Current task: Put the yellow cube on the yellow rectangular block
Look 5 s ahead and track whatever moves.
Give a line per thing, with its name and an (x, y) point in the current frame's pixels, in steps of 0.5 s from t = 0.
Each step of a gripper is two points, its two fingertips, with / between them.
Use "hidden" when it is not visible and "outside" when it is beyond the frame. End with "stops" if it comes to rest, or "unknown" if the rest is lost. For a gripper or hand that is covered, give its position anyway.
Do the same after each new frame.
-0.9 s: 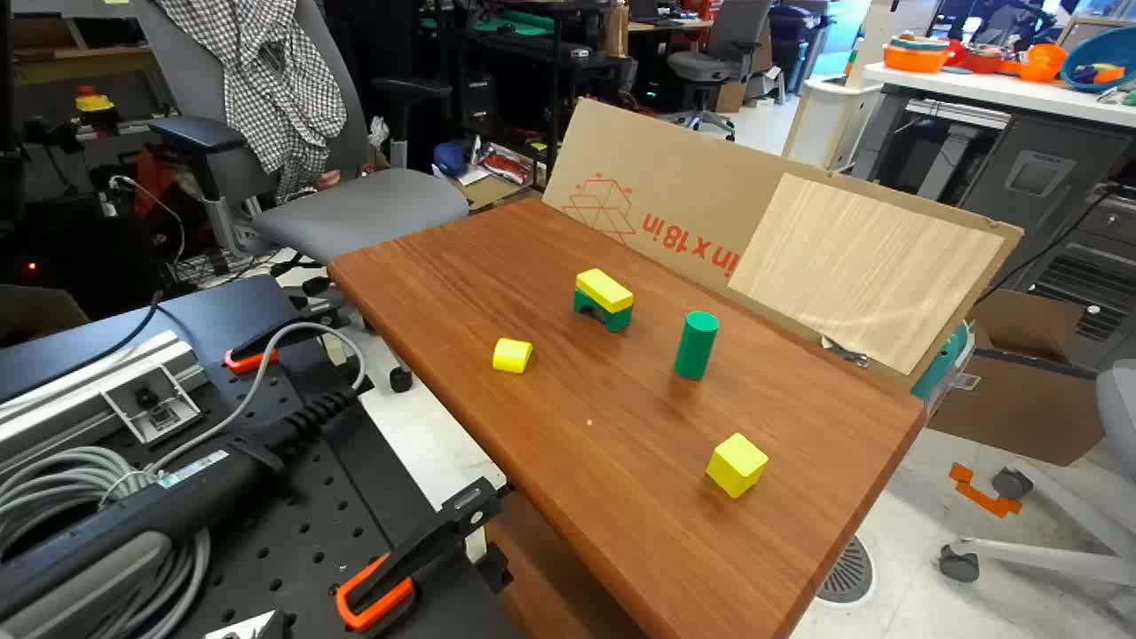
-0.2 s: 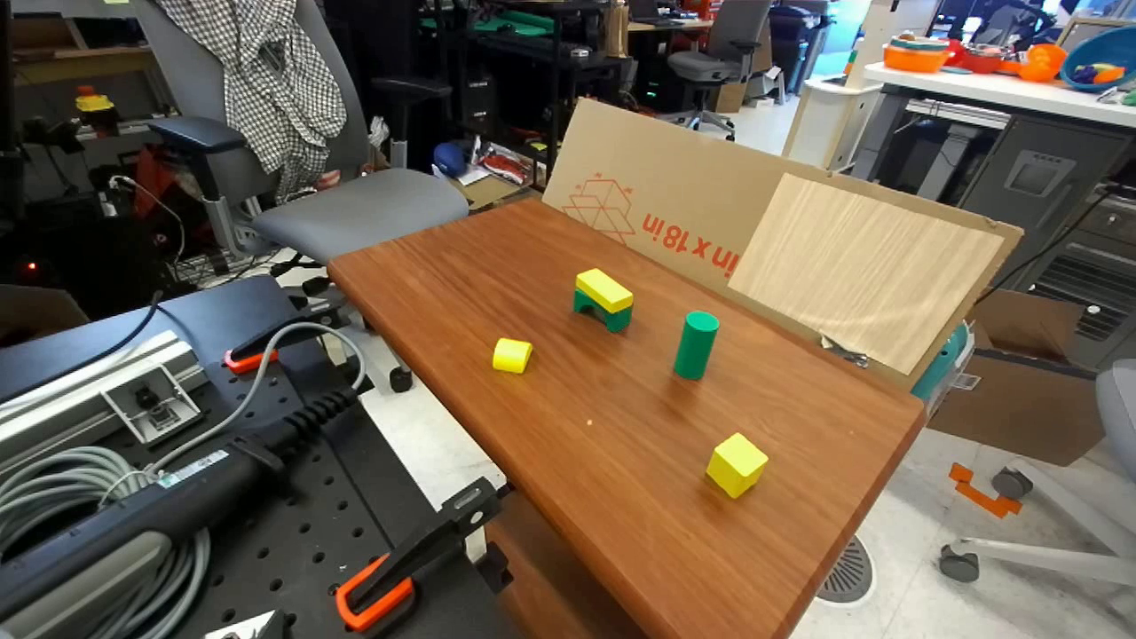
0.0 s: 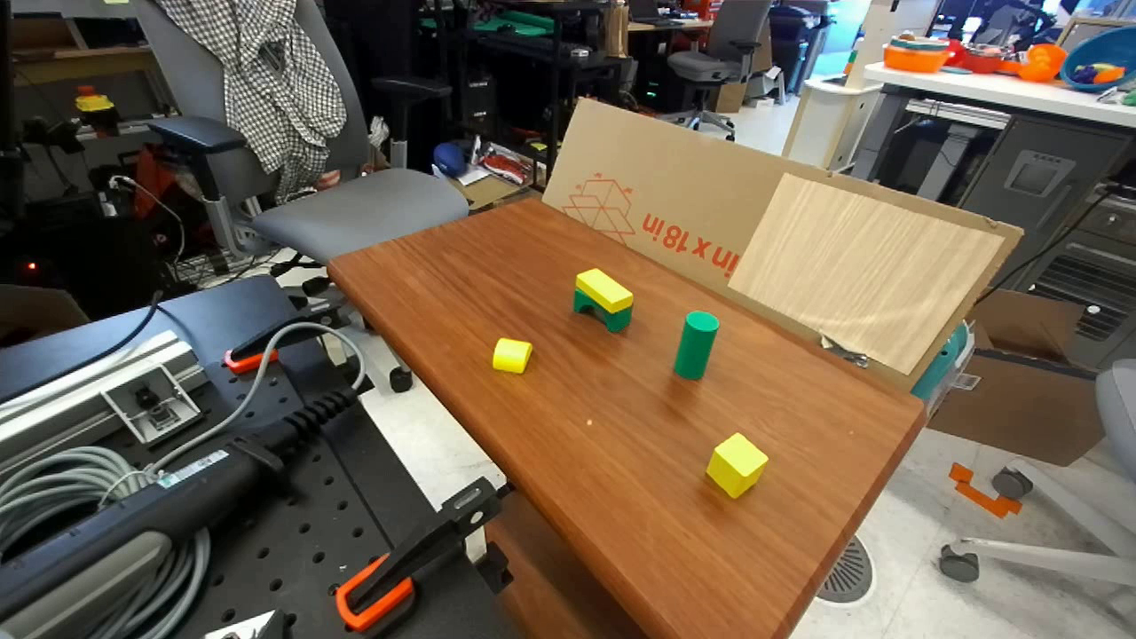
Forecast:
yellow cube: (737, 465) (737, 465) (737, 465) (737, 465) (737, 465) (737, 465) (737, 465) (737, 465) (737, 465) (751, 434) (765, 403)
gripper: outside outside outside (608, 197)/(548, 150) (669, 327)/(596, 259) (737, 399)/(652, 321) (778, 479)/(691, 391) (794, 502)/(708, 414) (788, 517)/(705, 432) (753, 495)/(710, 455) (789, 434)/(753, 407)

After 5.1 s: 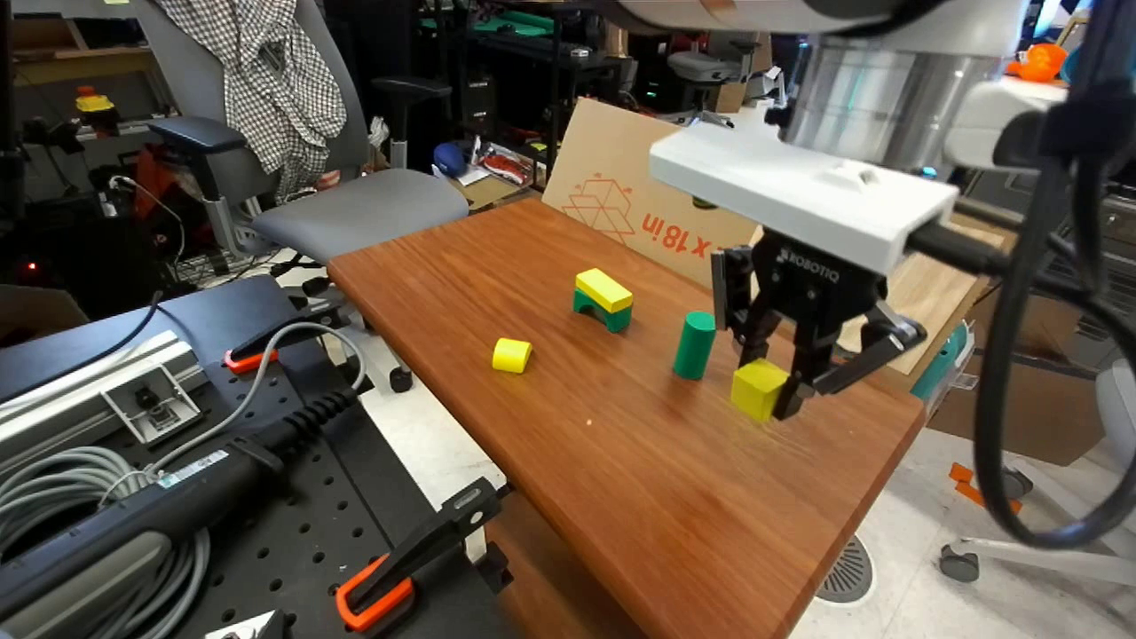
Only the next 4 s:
yellow cube: (760, 389) (654, 265) (580, 238) (587, 253) (591, 261) (596, 254) (605, 261) (612, 269) (616, 273)
gripper: (782, 414)/(746, 389) (674, 283)/(644, 267) (601, 257)/(576, 243) (604, 275)/(581, 260) (606, 281)/(585, 267) (609, 272)/(588, 259) (624, 283)/(602, 269) (629, 293)/(607, 279) (642, 294)/(595, 267)

